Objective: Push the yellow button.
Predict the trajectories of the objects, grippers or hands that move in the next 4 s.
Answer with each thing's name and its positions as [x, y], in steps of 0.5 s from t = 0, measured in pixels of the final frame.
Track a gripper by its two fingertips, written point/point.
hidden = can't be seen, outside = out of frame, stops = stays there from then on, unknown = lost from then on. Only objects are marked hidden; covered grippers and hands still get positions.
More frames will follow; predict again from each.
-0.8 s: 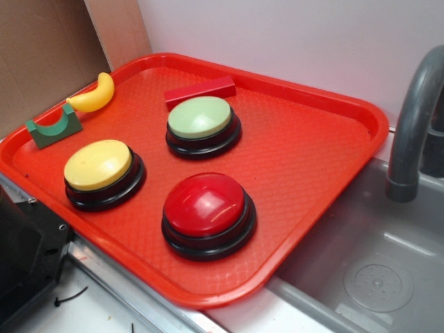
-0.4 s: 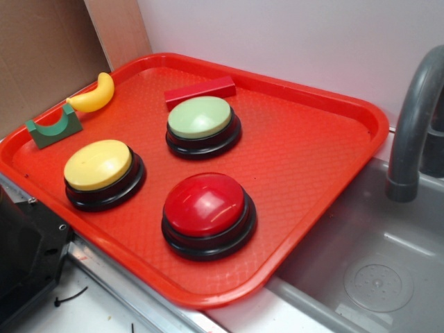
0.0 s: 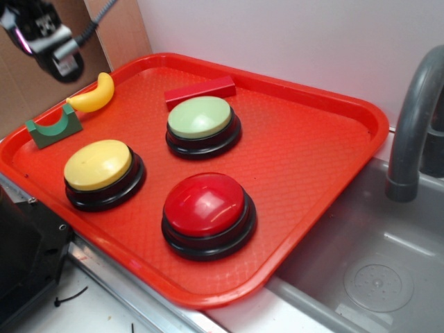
robot's right gripper: [51, 54]/[79, 72] [88, 116]/[114, 141] [104, 140]/[129, 168] [108, 144]/[134, 173] [90, 126]/[117, 154] [76, 108]/[105, 135] [68, 98]/[99, 122] [62, 89]/[93, 112] [51, 76]/[84, 99]

